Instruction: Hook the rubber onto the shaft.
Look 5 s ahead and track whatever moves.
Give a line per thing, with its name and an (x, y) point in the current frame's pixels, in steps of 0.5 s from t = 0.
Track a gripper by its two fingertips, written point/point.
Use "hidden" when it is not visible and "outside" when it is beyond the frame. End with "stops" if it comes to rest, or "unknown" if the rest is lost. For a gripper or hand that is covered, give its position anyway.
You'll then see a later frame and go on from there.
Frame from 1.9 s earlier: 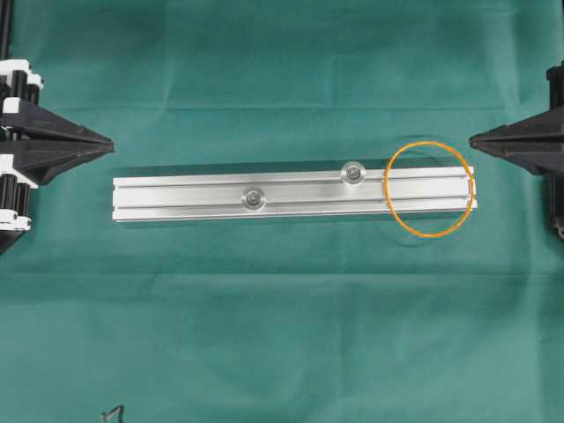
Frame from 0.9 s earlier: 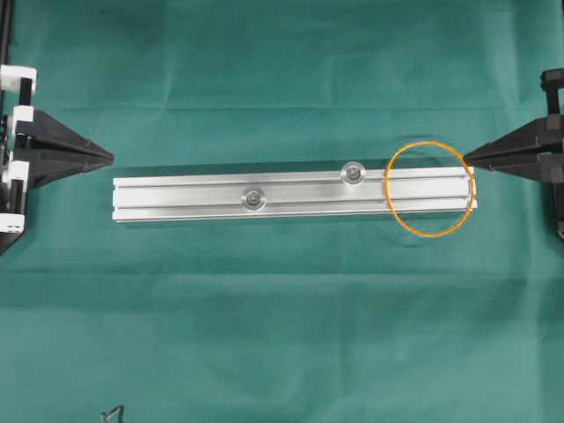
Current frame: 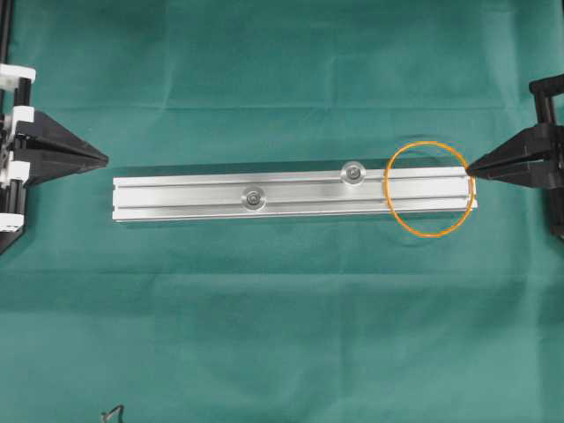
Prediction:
robot's right gripper: (471, 177)/(471, 176) (531, 184)/(530, 182) (542, 184)/(541, 182) (543, 185)/(543, 176) (546, 210)/(541, 147) (547, 210)/(541, 147) (541, 209)/(536, 146) (500, 210)/(495, 146) (466, 210)/(461, 146) stops

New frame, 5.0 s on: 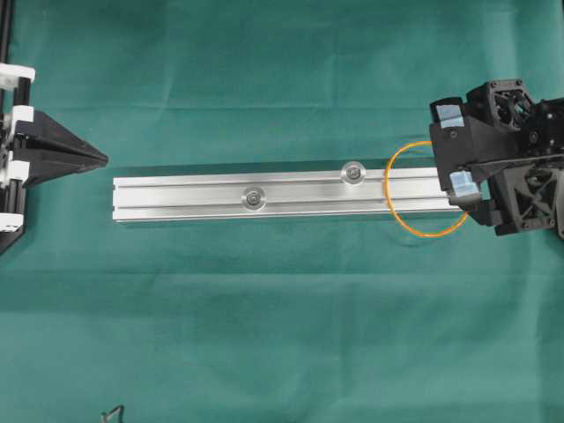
orange rubber ring: (429, 189) (429, 189) (429, 189) (429, 189) (429, 189) (429, 189) (423, 193) (421, 195) (423, 198) (429, 187) (435, 175)
robot's right gripper: (463, 210)/(458, 146) (454, 228)/(449, 167) (445, 253)/(437, 196) (442, 267)/(433, 211) (436, 273)/(428, 219) (434, 266)/(428, 226) (434, 248)/(433, 244) (433, 247)/(433, 244) (442, 241)/(441, 237) (457, 220)/(456, 216) (464, 213)/(463, 208)

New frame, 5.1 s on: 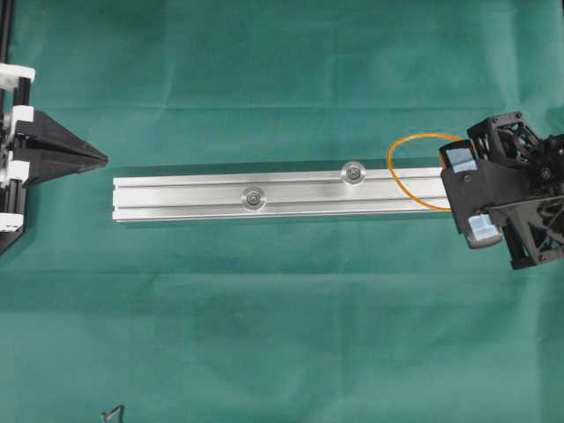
orange rubber ring: (437, 172) (430, 170) (422, 168) (403, 167) (376, 165) (371, 165) (365, 168) (363, 170) (362, 171) (362, 179) (361, 191)
robot's right gripper: (464, 213)/(463, 208) (465, 213)/(464, 208) (460, 211)/(459, 206) (422, 205)/(421, 201) (395, 205)/(394, 200) (395, 204)/(394, 200) (389, 206)/(388, 201) (385, 210)/(384, 205) (384, 210)/(384, 205) (385, 214)/(384, 210) (384, 228)/(383, 223)

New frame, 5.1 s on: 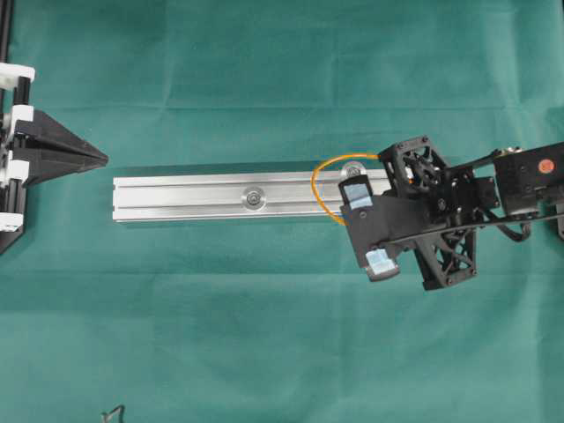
orange rubber ring: (360, 194) (360, 207) (365, 214) (366, 219) (360, 219) (346, 220) (333, 216) (322, 209) (316, 206) (316, 204) (307, 195)
robot's right gripper: (385, 231)/(384, 226) (382, 247)/(381, 242) (386, 263)/(384, 258) (386, 275)/(385, 270) (375, 278)/(375, 274) (337, 289)/(338, 284) (309, 275)/(311, 271) (286, 257)/(289, 254) (272, 252)/(275, 249) (271, 250)/(274, 247) (258, 234)/(261, 232)

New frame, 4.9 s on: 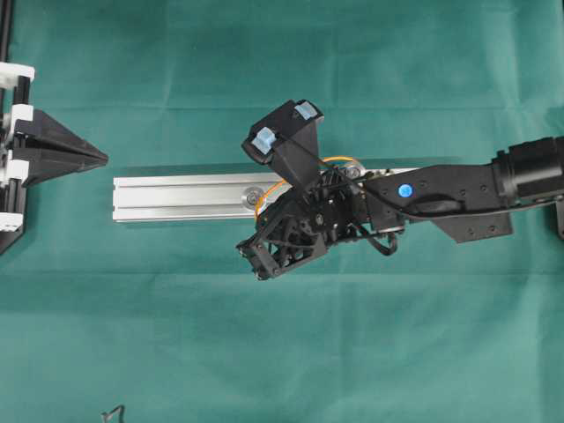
orange rubber ring: (308, 197) (301, 188) (300, 184) (297, 183) (296, 183) (294, 185) (295, 187) (296, 188) (298, 189) (301, 191) (304, 191)
robot's right gripper: (261, 234)/(264, 232) (245, 216)/(248, 215) (244, 210)/(247, 208) (238, 209)/(241, 208) (238, 207)/(241, 205) (230, 206)/(234, 205) (230, 216)/(234, 215) (232, 218)/(236, 217) (234, 224)/(238, 223) (256, 231)/(259, 229) (269, 231)/(272, 229)

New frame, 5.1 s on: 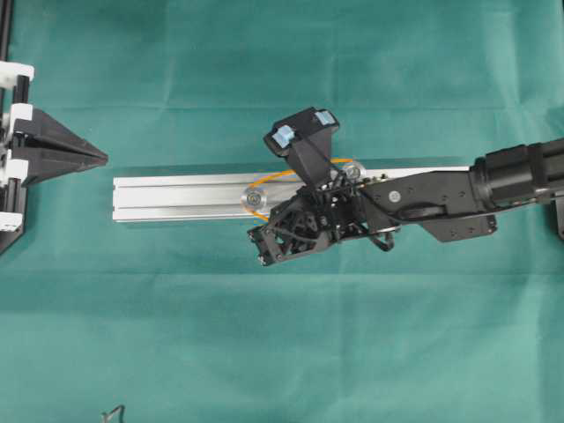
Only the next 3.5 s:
robot's right gripper: (273, 229)/(277, 228) (285, 227)/(288, 225) (285, 226)/(288, 224) (274, 230)/(299, 219) (265, 233)/(306, 214) (264, 224)/(305, 204) (270, 191)/(314, 171) (276, 182)/(321, 161)

